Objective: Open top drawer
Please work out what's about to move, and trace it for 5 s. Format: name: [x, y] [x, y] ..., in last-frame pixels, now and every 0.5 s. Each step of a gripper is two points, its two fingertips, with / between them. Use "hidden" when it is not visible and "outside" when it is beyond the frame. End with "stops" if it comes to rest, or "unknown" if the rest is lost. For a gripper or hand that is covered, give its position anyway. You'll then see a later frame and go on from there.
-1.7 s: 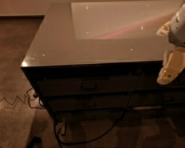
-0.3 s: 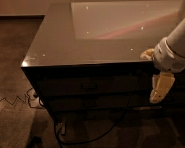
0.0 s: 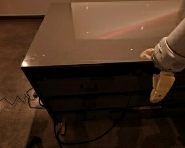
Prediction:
robot gripper: [141, 56]/[152, 101] [136, 59]/[151, 109] [128, 64]/[145, 113] [118, 70]/[137, 116] [112, 70]/[131, 114] [109, 69]/[126, 110] [107, 72]/[122, 109] [106, 75]/[119, 109] [106, 74]/[116, 106] [105, 73]/[114, 104] [106, 75]/[113, 104]

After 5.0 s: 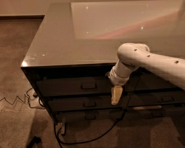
gray drawer with metal handle: [88, 75] [88, 75] [88, 75] [88, 75] [88, 76] [89, 80] [89, 83] [89, 85] stops
green chip bag: hidden hidden hidden hidden hidden [89, 69] [89, 71] stops
robot gripper: [106, 75]/[113, 104] [107, 74]/[112, 103] [108, 74]/[112, 102] [108, 74]/[109, 96] [108, 75]/[109, 89] [108, 81]/[110, 89] [109, 85]/[110, 91] [109, 86]/[112, 96] [109, 82]/[115, 103] [110, 80]/[117, 111] [110, 83]/[117, 113]

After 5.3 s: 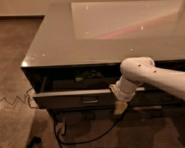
gray drawer with metal handle: [89, 85] [89, 87] [89, 90] [89, 93] [90, 95] [90, 98] [90, 103] stops
green chip bag: [89, 73] [89, 74] [89, 77] [89, 81] [89, 82] [89, 85] [90, 90] stops
robot gripper: [110, 86]/[116, 114] [110, 88]/[114, 106] [111, 93]/[114, 105] [113, 98]/[116, 107] [117, 100]/[119, 109] [120, 103]/[125, 119] [130, 104]/[140, 141] [130, 103]/[141, 142] [129, 100]/[141, 143] [126, 96]/[139, 135] [122, 98]/[126, 117]

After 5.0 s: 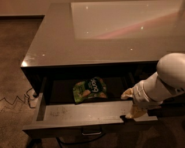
robot gripper: [122, 98]/[126, 117] [120, 101]/[122, 106] [120, 101]/[121, 105] [118, 102]/[120, 106] [116, 105]/[118, 109] [114, 108]/[116, 112] [113, 112]/[114, 116] [110, 108]/[112, 112] [110, 107]/[112, 111] [111, 107]/[112, 110] [114, 107]/[115, 110]

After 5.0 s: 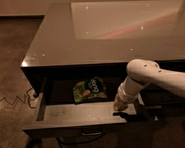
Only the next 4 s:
gray drawer with metal handle: [90, 103] [90, 103] [90, 104] [90, 106] [91, 110] [91, 113] [91, 115] stops
green chip bag: [90, 90] [90, 90] [90, 92] [90, 94] [90, 97] [91, 100] [91, 103] stops
robot gripper: [114, 107]/[115, 110] [115, 110]/[117, 113] [116, 113]/[118, 116] [117, 117]/[119, 119] [120, 123]/[121, 126] [121, 127]/[122, 130] [121, 129]/[123, 132] [121, 127]/[123, 132] [120, 121]/[124, 134]

